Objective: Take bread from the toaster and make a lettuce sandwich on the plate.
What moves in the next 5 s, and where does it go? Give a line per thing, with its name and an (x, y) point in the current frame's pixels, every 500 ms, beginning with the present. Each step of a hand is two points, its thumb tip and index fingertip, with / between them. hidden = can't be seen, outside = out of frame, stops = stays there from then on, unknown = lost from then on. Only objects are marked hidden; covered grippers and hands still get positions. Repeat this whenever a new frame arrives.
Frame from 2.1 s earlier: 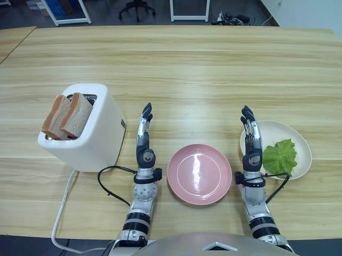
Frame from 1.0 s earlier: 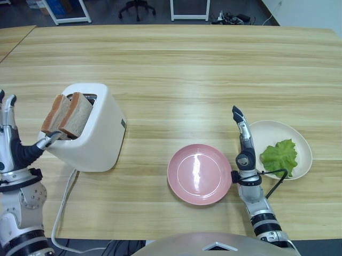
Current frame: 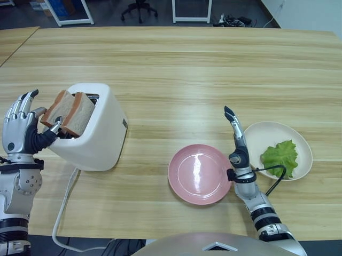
bread slice: (60, 116) (44, 97) (85, 108) (188, 162) (206, 179) (203, 178) stops
green lettuce leaf: (279, 158) (279, 158) (279, 158) (279, 158) (279, 158) (280, 156) (254, 161) (226, 167) (206, 172) (202, 175) (202, 175)
left robot hand: (60, 118)/(45, 110) (33, 98)/(26, 90) (69, 105)/(67, 96) (182, 149)/(180, 140) (197, 168)/(195, 157) (191, 178)/(197, 137) (186, 173)/(189, 131) (180, 167)/(181, 126) (173, 162)/(171, 122) (153, 155)/(144, 116) (110, 140)/(90, 107)
right robot hand: (233, 158)/(226, 107) (232, 157)/(226, 106) (251, 155)/(253, 103) (286, 154)/(303, 99) (294, 161)/(321, 133) (282, 169)/(299, 150) (261, 171)/(270, 155) (238, 172)/(241, 160) (221, 175)/(220, 165) (215, 181)/(213, 166) (215, 187)/(209, 158)

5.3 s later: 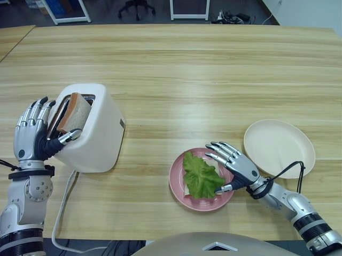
bread slice: (203, 178) (203, 178) (203, 178) (203, 178) (203, 178) (203, 178) (206, 179) (206, 178) (208, 175) (209, 167) (207, 160)
bread slice: (76, 119) (75, 118) (68, 105) (76, 96) (143, 114) (204, 168) (206, 172) (205, 170) (207, 167) (207, 160) (204, 153)
green lettuce leaf: (202, 175) (202, 175) (202, 175) (202, 175) (202, 175) (202, 176) (205, 178) (204, 176) (207, 173) (207, 166) (206, 159)
pink plate: (202, 179) (202, 179) (202, 179) (202, 179) (202, 179) (203, 179) (205, 180) (206, 179) (209, 176) (208, 169) (206, 161)
left robot hand: (81, 131)/(55, 102) (70, 123)/(61, 114) (57, 100)/(48, 93) (58, 84)/(50, 77) (122, 102)/(118, 92) (192, 151)/(191, 143) (196, 155)/(194, 148) (193, 152)/(189, 137) (180, 152)/(172, 109) (176, 184)/(175, 161) (187, 193)/(190, 182)
right robot hand: (215, 191)/(206, 154) (215, 191)/(205, 153) (215, 189)/(207, 152) (215, 187)/(208, 149) (219, 184)/(215, 141) (231, 187)/(230, 135) (224, 226)/(199, 178) (220, 225)/(195, 183) (220, 217)/(200, 181) (226, 212)/(216, 191) (222, 201)/(219, 189)

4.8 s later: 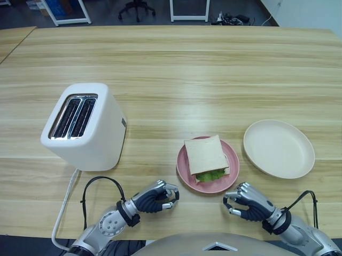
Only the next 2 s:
bread slice: (209, 163) (200, 137) (196, 120) stops
bread slice: (206, 156) (198, 131) (194, 114) stops
green lettuce leaf: (207, 162) (200, 136) (196, 119) stops
pink plate: (208, 165) (200, 138) (196, 122) stops
left robot hand: (173, 204)/(177, 192) (187, 167)/(188, 157) (186, 147)/(186, 137) (175, 147)/(177, 125) (159, 150)/(162, 107)
right robot hand: (229, 209)/(225, 197) (210, 170)/(209, 159) (203, 145)/(204, 136) (216, 147)/(218, 126) (236, 153)/(241, 113)

